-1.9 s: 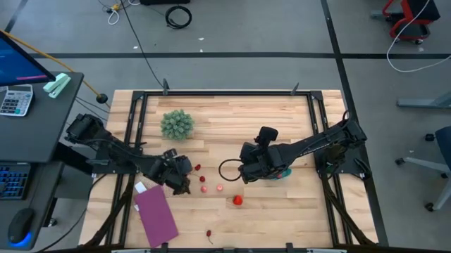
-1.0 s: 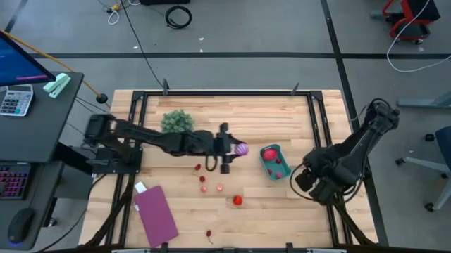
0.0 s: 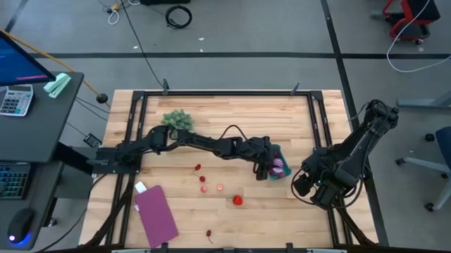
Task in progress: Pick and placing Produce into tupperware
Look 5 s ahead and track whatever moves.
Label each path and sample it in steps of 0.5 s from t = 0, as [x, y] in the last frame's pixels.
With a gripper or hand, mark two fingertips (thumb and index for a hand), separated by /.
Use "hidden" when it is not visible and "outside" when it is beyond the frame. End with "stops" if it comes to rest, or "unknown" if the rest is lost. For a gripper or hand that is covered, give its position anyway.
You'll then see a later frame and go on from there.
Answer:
red strawberry: [237, 200] [237, 200] [237, 200] [237, 200] hidden hidden hidden hidden hidden [268, 161] hidden
robot's left gripper: [279, 158]/[278, 166] [267, 145]/[266, 154] [212, 137]/[211, 146] [200, 144]/[201, 151] stops
robot's right gripper: [299, 176]/[305, 170] [286, 182]/[290, 175] [260, 190]/[262, 181] [239, 198]/[240, 189] [230, 202]/[229, 194] [229, 201]/[229, 194] [229, 197]/[229, 197] [231, 171]/[231, 171] [263, 149]/[263, 149] [265, 157]/[265, 157] [265, 160]/[265, 160]

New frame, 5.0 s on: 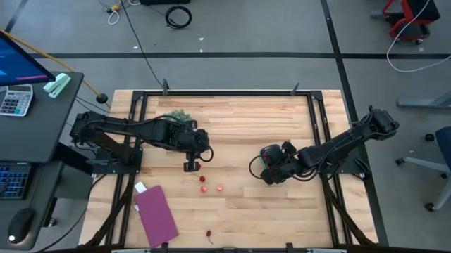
small pink fruit: [220, 188] [220, 188] [220, 188] [220, 188] [220, 188] [220, 188] [222, 186] [224, 183] [246, 173] [273, 162] [273, 164]
robot's left gripper: [202, 145]/[202, 150] [206, 145]/[206, 150] [208, 168]/[208, 173] [206, 179]/[206, 185] [217, 178]/[217, 190] [220, 181]/[220, 192] [220, 183]/[220, 193] [223, 183]/[223, 188] [248, 163]/[248, 169] [275, 161]/[275, 167] [272, 161]/[272, 166]
robot's right gripper: [265, 160]/[265, 160] [258, 163]/[260, 160] [245, 159]/[247, 154] [247, 158]/[248, 153] [247, 158]/[248, 153] [247, 158]/[248, 153] [247, 158]/[248, 153] [248, 158]/[249, 153] [263, 158]/[265, 153] [270, 159]/[272, 154] [270, 159]/[272, 154]

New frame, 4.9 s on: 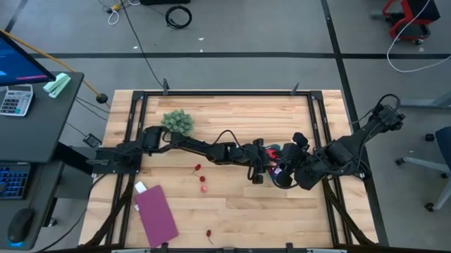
small pink fruit: [273, 164] hidden [264, 155] stops
dark red cherry: [197, 167] [197, 167] [197, 167] hidden hidden hidden hidden hidden hidden hidden [242, 161]
robot's left gripper: [274, 161]/[274, 166] [268, 151]/[268, 158] [266, 144]/[267, 151] [221, 151]/[221, 158] [196, 149]/[197, 156] [191, 168]/[192, 174] [189, 168]/[190, 174] [192, 164]/[193, 170] [191, 165]/[192, 170] [201, 167]/[201, 167] [239, 159]/[239, 159]
robot's right gripper: [270, 159]/[272, 154] [270, 159]/[272, 154] [270, 159]/[272, 154] [271, 162]/[273, 158] [273, 168]/[274, 163] [273, 168]/[275, 163] stops

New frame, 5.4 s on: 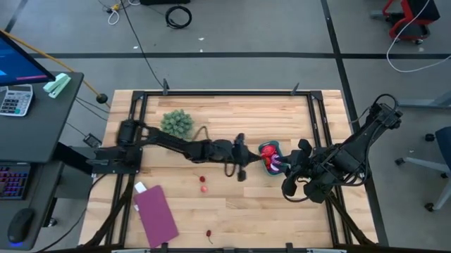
dark red cherry: [202, 179] [202, 179] [202, 179] [202, 179] [202, 179] hidden hidden hidden hidden hidden [228, 180]
human hand: outside outside outside outside outside outside outside [442, 37]/[436, 39] [425, 4]/[417, 1] stops
robot's left gripper: [261, 157]/[261, 157] [273, 161]/[273, 161] [269, 161]/[269, 161] [269, 159]/[270, 162] [253, 158]/[252, 164] [192, 164]/[191, 170] [196, 171]/[194, 177] [197, 173]/[195, 180] [197, 170]/[196, 175] [196, 171]/[196, 174] [221, 173]/[221, 173]

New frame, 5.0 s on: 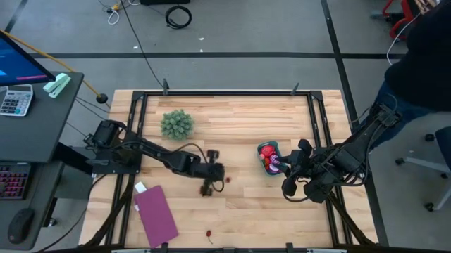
dark red cherry: [228, 180] [256, 145] [268, 152] [267, 154] stops
robot's left gripper: [221, 173]/[221, 173] [252, 145]/[252, 145] [267, 149]/[267, 149] [265, 151]/[266, 154] [250, 136]/[250, 140] [219, 101]/[219, 104] [214, 99]/[215, 101] [213, 102]/[213, 103] [211, 105]/[211, 106] [211, 106]/[211, 106] [210, 114]/[210, 115]
robot's right gripper: [273, 164]/[275, 159] [273, 164]/[275, 159] [273, 161]/[275, 156] [273, 162]/[275, 157] [268, 171]/[270, 166] [231, 205]/[230, 198] [220, 211]/[216, 203] [216, 228]/[208, 222] [215, 231]/[207, 226] [214, 238]/[205, 235] [209, 239]/[200, 235]

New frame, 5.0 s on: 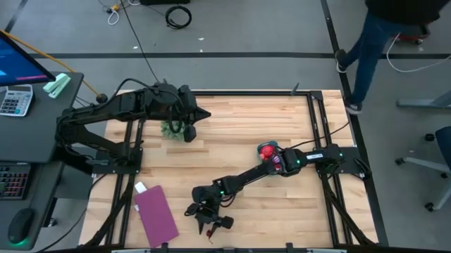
dark red cherry: [209, 233] [208, 233] [205, 226] [204, 215] hidden hidden hidden hidden hidden hidden hidden
robot's left gripper: [210, 114]/[210, 115] [210, 120]/[210, 122] [210, 121]/[210, 121] [210, 121]/[210, 121] [207, 122]/[208, 123] [203, 125]/[203, 126] [203, 125]/[203, 126] [199, 127]/[199, 128] [195, 164]/[195, 167] [197, 187]/[195, 195] [205, 184]/[203, 193]
robot's right gripper: [209, 239]/[200, 235] [210, 236]/[202, 233] [207, 233]/[205, 232] [211, 202]/[210, 200] [243, 161]/[244, 158] [268, 150]/[269, 147] [269, 159]/[271, 156] [263, 156]/[266, 150] [250, 147]/[254, 141] stops

